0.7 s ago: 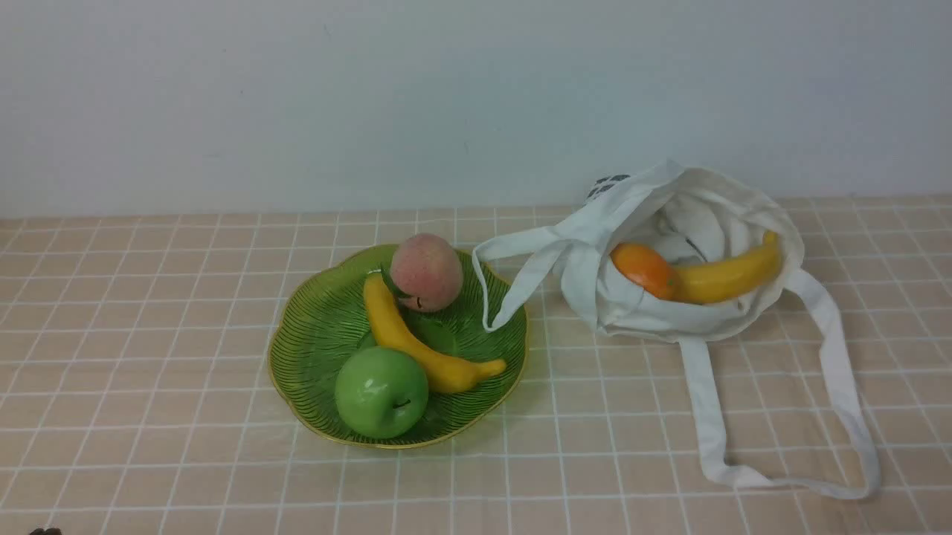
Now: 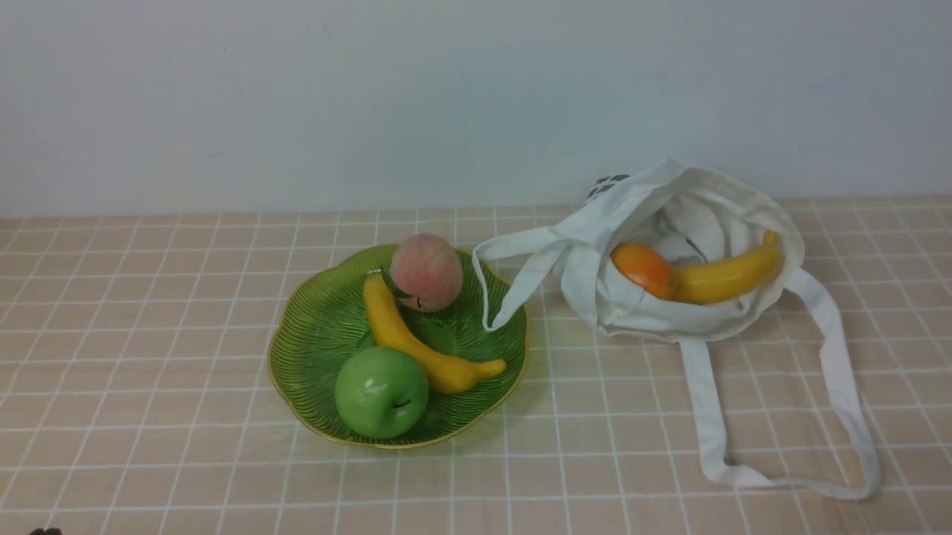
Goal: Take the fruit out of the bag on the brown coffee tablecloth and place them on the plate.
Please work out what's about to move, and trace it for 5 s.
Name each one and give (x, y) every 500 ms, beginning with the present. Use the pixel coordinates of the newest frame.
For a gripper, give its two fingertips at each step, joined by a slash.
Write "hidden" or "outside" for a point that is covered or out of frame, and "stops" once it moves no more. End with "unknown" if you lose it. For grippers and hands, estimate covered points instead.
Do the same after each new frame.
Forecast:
orange mango: (646, 275) (646, 275) (646, 275) (646, 275) (646, 275) (644, 276) (643, 279) (652, 277) (669, 208) (577, 204) (444, 299)
robot's right gripper: outside outside outside (910, 286)/(911, 286) (690, 245)/(727, 241) (639, 253)/(687, 250) (616, 277)/(663, 277) (632, 282)/(667, 280) (731, 190)/(776, 183) (554, 198)/(592, 185) (448, 299)/(480, 285)

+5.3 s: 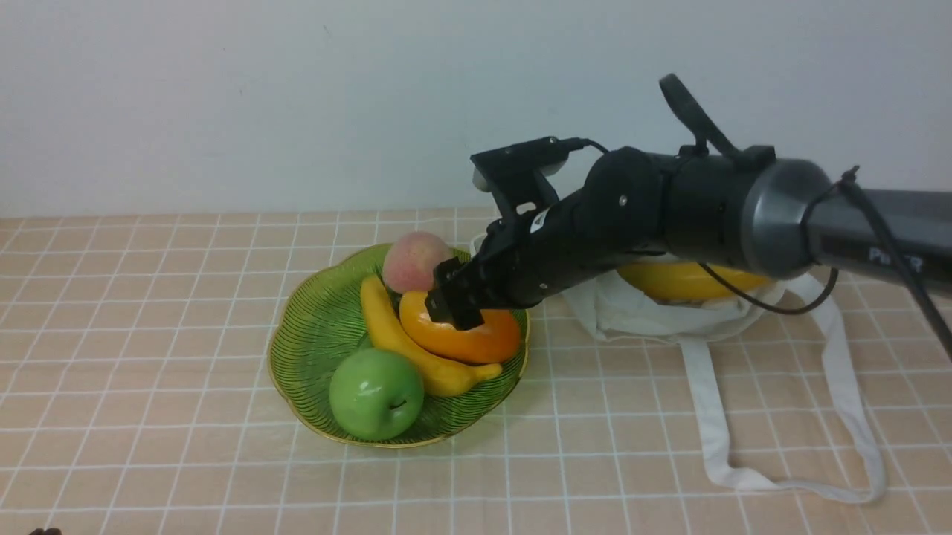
robot's right gripper: (436, 308)/(489, 286) (684, 86)/(709, 77) outside outside outside outside outside outside stops

